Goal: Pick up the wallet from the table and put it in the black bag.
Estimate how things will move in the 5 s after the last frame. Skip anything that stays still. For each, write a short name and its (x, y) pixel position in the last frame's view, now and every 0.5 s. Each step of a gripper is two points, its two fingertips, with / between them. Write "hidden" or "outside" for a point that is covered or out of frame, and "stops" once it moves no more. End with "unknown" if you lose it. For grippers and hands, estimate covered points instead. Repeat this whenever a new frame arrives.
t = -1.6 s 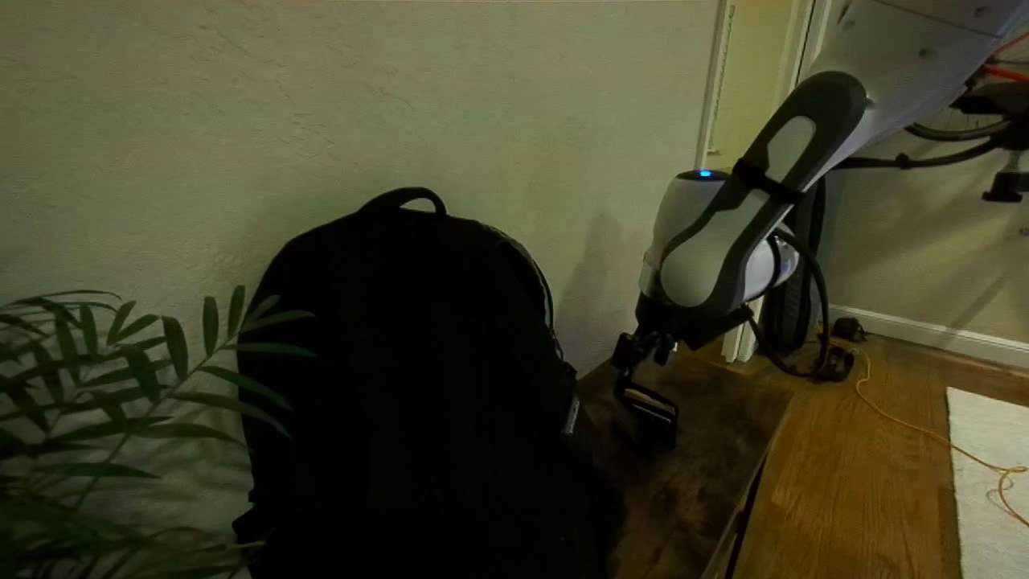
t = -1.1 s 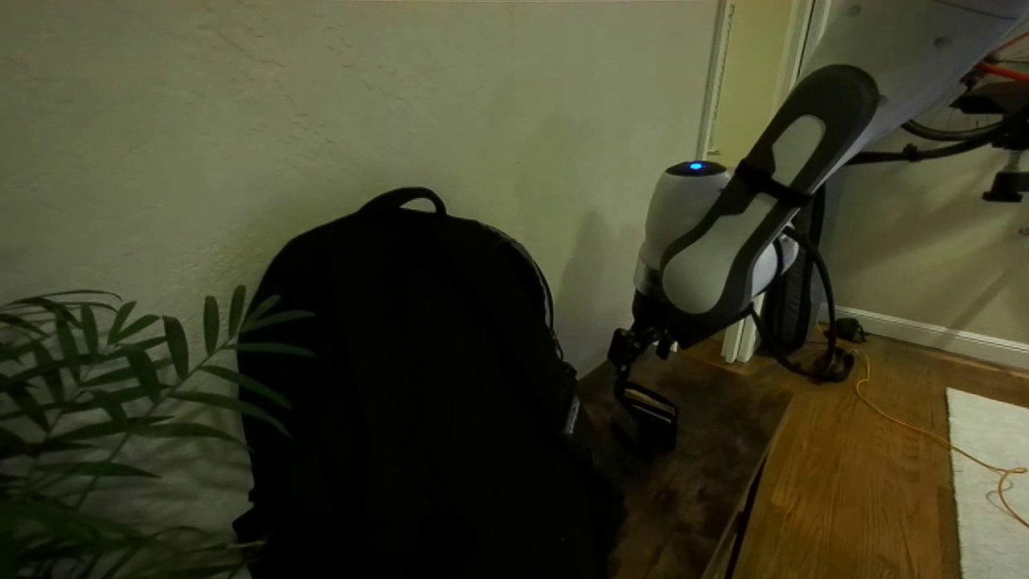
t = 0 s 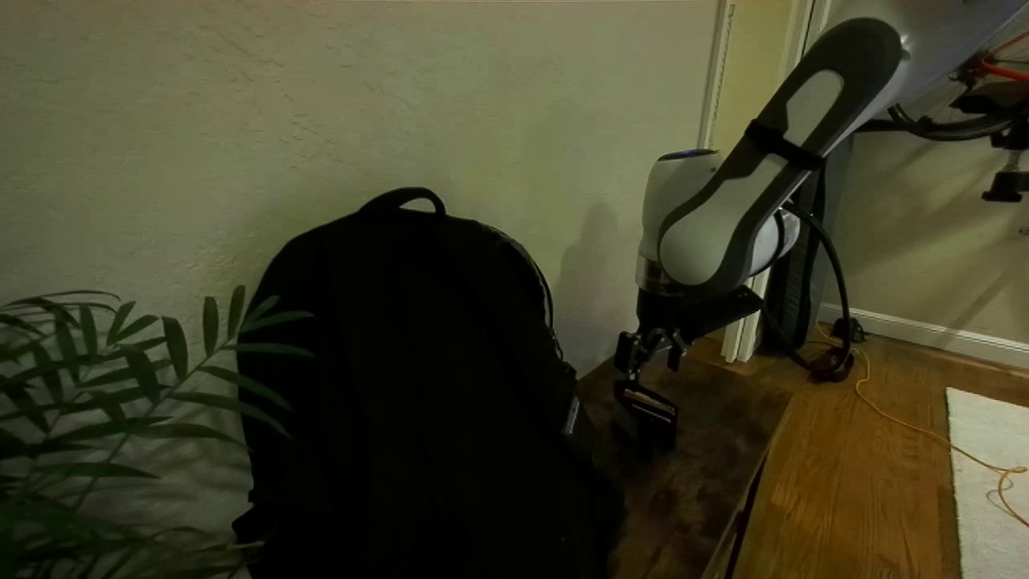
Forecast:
gripper: (671, 367)/(633, 386) (669, 368)/(631, 387) (659, 373)/(622, 392) (653, 374)/(616, 393) (653, 384)/(616, 403) (653, 389)/(618, 409) (654, 393)/(619, 414) stops

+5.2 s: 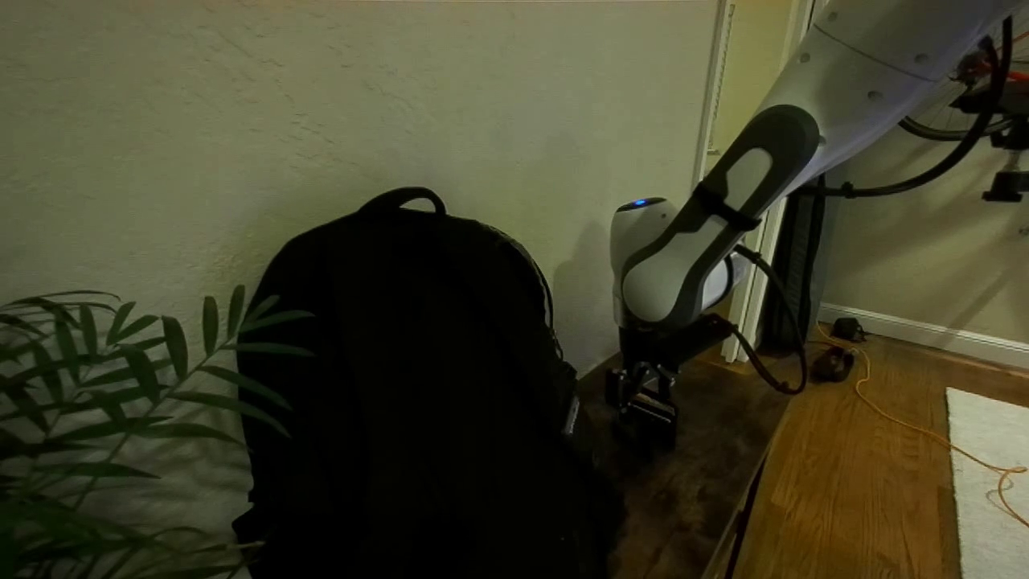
black wallet with gray pattern: (646, 417) (646, 417) (641, 418) (640, 419) (646, 409) (650, 392) (643, 352) (629, 320) (617, 293) (609, 267) (602, 246)
gripper: (663, 398)/(628, 420) (663, 413)/(640, 428) (653, 422)/(645, 428) (653, 422)/(647, 427) (656, 416)/(650, 421) (666, 396)/(661, 401) (660, 353)/(655, 358) (644, 322)/(639, 326) (630, 295)/(626, 298) (626, 269)/(623, 273) (617, 250)/(616, 253)

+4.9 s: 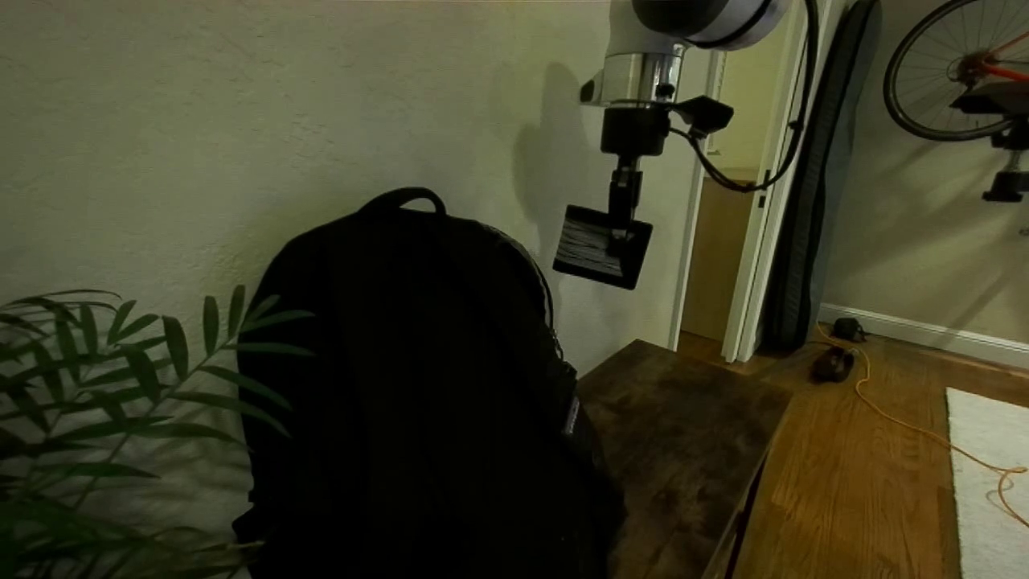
black wallet with gray pattern: (603, 246) (593, 244) (583, 244) (573, 256) (553, 264) (554, 254) (552, 248) (533, 252) (509, 262) (493, 276) (489, 301)
gripper: (618, 251)/(617, 254) (606, 246)/(606, 249) (598, 248)/(599, 252) (587, 261)/(588, 265) (565, 268)/(566, 273) (566, 257)/(567, 262) (569, 251)/(570, 256) (544, 253)/(544, 258) (519, 263)/(519, 268) (503, 279)/(503, 284) (502, 304)/(503, 308)

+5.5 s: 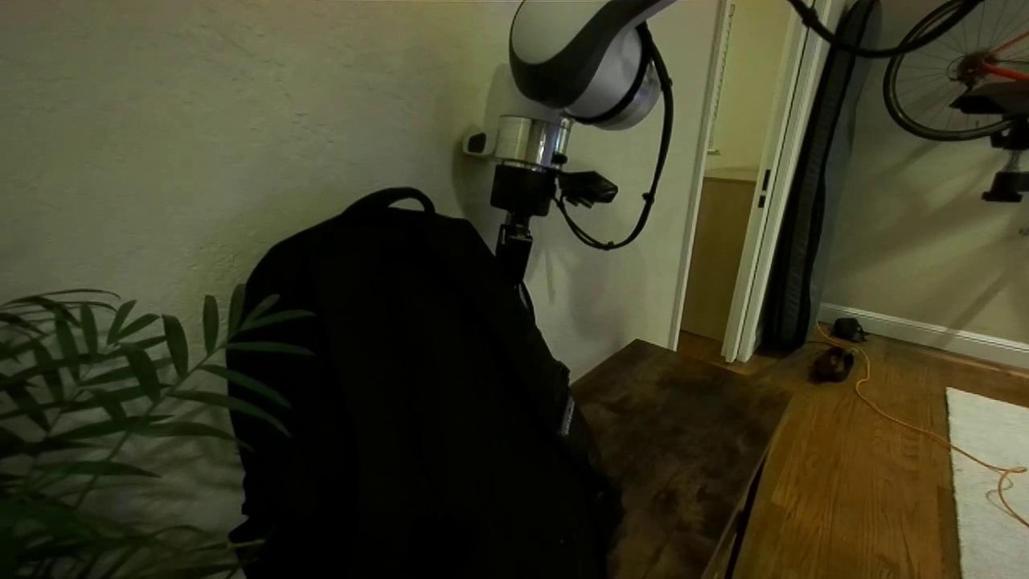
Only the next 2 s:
gripper: (500, 300)/(502, 310) (510, 281)/(507, 297) (530, 246)/(515, 257) (574, 244)/(548, 256) (618, 266)/(591, 285)

